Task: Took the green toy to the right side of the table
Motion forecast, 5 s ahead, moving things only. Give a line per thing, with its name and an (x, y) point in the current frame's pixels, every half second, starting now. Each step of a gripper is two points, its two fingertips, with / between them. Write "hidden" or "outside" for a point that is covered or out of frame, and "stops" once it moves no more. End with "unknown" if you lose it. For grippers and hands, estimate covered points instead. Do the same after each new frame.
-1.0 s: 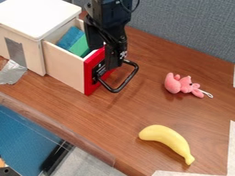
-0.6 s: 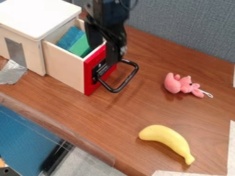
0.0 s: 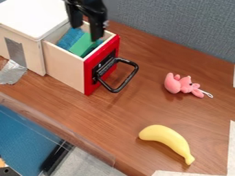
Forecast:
green block: (83, 47) (83, 47) (83, 47) (83, 47) (83, 47) (83, 47) (86, 39) (94, 25) (102, 16) (130, 44) (154, 69)
black robot gripper: (76, 27)/(96, 40) (66, 27)/(85, 40) (69, 31)/(88, 44) (71, 35)/(90, 48) (73, 41)/(90, 54) (75, 45)/(90, 55) (79, 38)/(94, 46) (87, 25)/(103, 34) (95, 17)/(112, 26) (125, 45)/(142, 55) (148, 71)/(165, 81)

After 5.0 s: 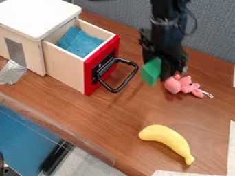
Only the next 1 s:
green block: (154, 69) (154, 91) (149, 102)
black robot gripper: (148, 71)/(165, 81) (148, 92)/(162, 103) (143, 103)/(156, 113)

